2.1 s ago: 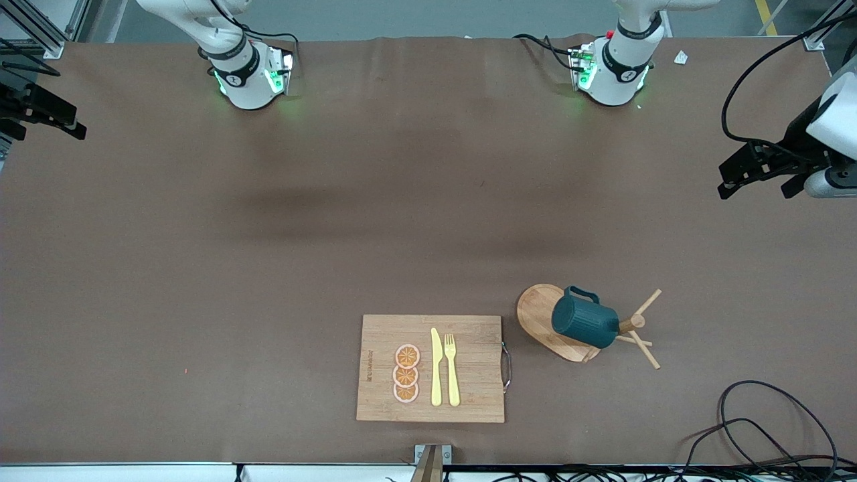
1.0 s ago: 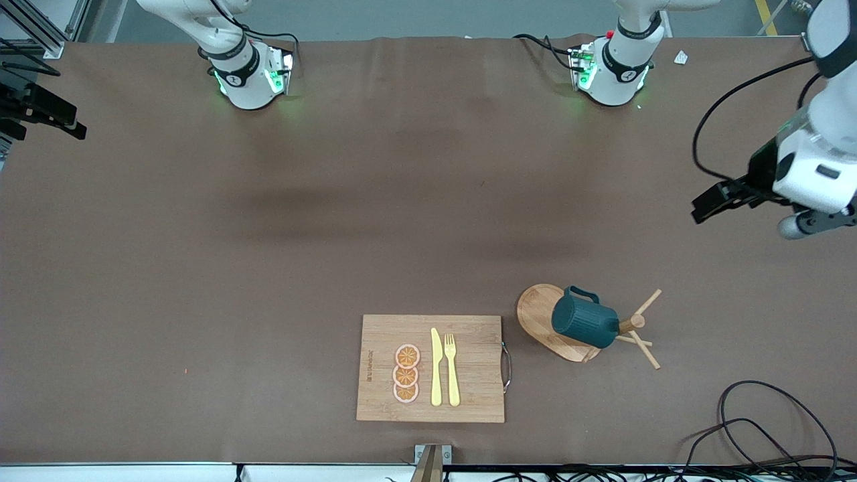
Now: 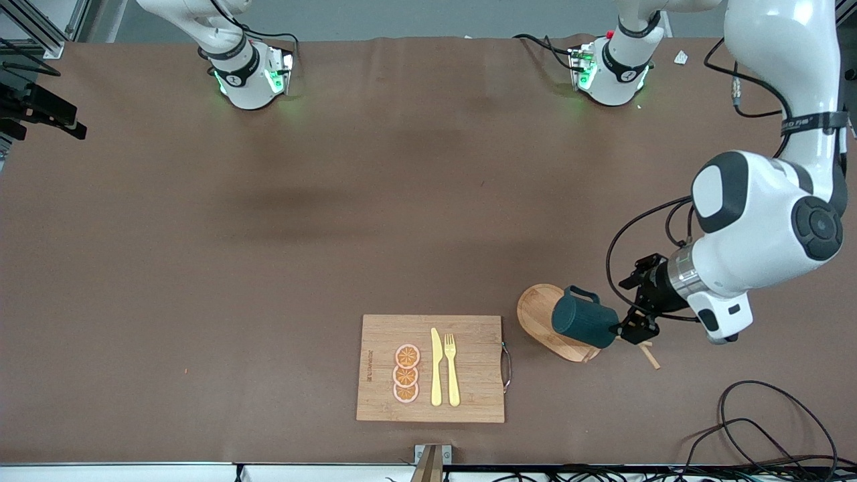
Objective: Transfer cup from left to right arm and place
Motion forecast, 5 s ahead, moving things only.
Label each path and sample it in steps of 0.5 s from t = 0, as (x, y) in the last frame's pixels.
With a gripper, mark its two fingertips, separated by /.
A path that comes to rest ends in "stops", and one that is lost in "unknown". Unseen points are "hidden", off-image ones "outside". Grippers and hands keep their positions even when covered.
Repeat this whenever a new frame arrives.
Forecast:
dark teal mug: (584, 319) (584, 319) (584, 319) (582, 320) (572, 319) (533, 298) (474, 262) (429, 237) (395, 225) (368, 220) (360, 219)
robot's left gripper: (614, 331)/(622, 289) (600, 352)/(603, 309) (594, 352)/(597, 309) (588, 349)/(592, 310) (579, 348)/(584, 311) (540, 324)/(549, 288) (475, 288)/(494, 257) (411, 244)/(444, 226) (363, 219)/(400, 212) (347, 221)/(382, 220) (343, 219)/(375, 220)

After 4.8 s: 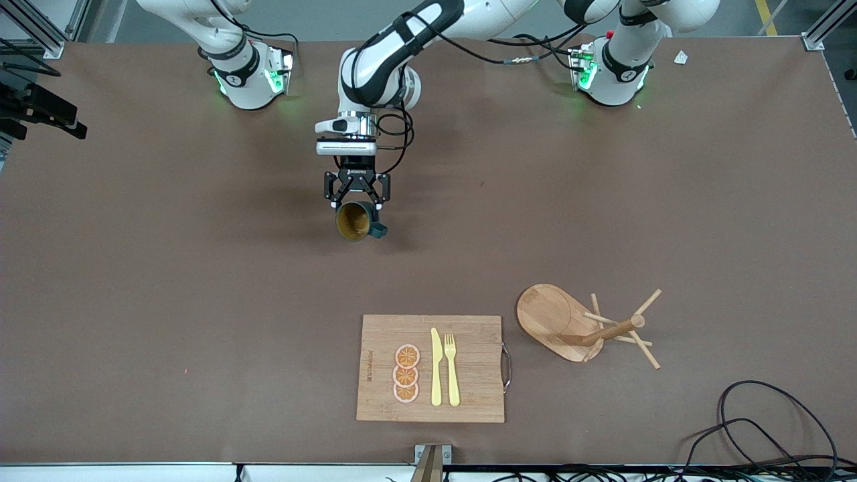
dark teal mug: (358, 220) (363, 217) (370, 220) stops
robot's left gripper: (341, 220)/(373, 221) (347, 218)/(378, 218) (357, 223)/(387, 223) (357, 219)/(387, 219) (360, 204)/(393, 200) (356, 184)/(390, 176) (356, 179)/(393, 168) (391, 202)/(437, 194) (491, 234)/(544, 234) (582, 236)/(637, 237) (652, 223)/(708, 218)
robot's right gripper: (27, 134)/(83, 134) (26, 134)/(82, 134) (27, 127)/(84, 127) (29, 141)/(85, 141) (30, 178)/(85, 180) (62, 217)/(112, 219) (112, 210)/(152, 231) (204, 197)/(224, 236) (257, 192)/(262, 235) (335, 182)/(329, 222) (367, 177)/(357, 213)

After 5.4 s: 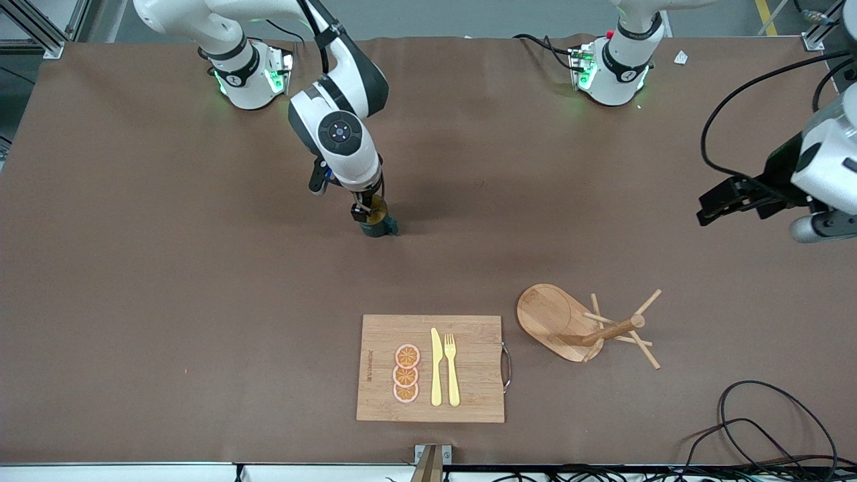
dark teal mug: (375, 217) (375, 217) (377, 215) (357, 214) (313, 216) (271, 221) (214, 228) (181, 240) (174, 249) (177, 251) (179, 254)
robot's left gripper: (702, 220)/(758, 214) (734, 203)/(790, 200) (745, 183)/(802, 185) (741, 183)/(799, 184) (732, 184)/(790, 183) (726, 184)/(783, 184) (730, 186)/(787, 185) (735, 188)/(792, 186) stops
robot's right gripper: (376, 179)/(367, 213) (381, 181)/(373, 212) (379, 197)/(377, 205) (361, 194)/(362, 197) (298, 204)/(300, 205) (248, 221)/(251, 222) (190, 235)/(192, 234) (152, 255)/(153, 253) (163, 265)/(164, 263) (168, 268)/(169, 266) (171, 270)/(172, 265)

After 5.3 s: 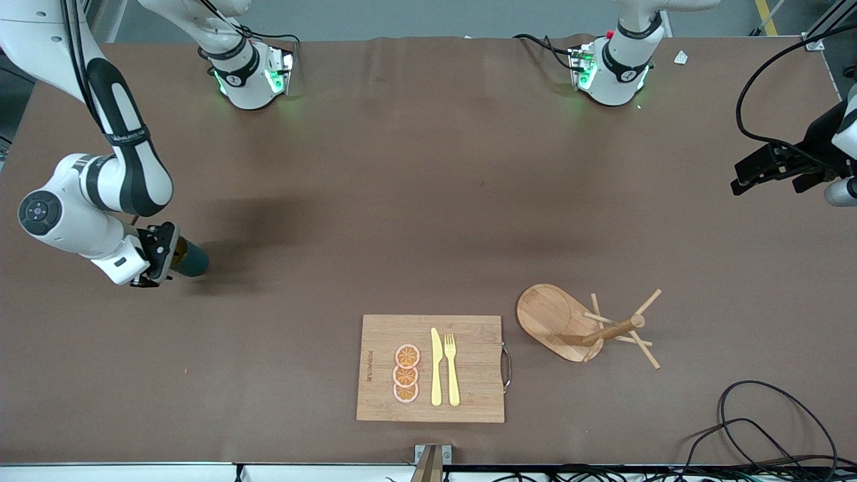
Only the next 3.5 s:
robot's right gripper: (166, 277)/(172, 256) (126, 268)/(148, 232) (93, 229)/(131, 204) (59, 192)/(108, 186) (48, 162)/(101, 164) (39, 145)/(94, 148) (43, 143)/(98, 146) (31, 130)/(88, 132)

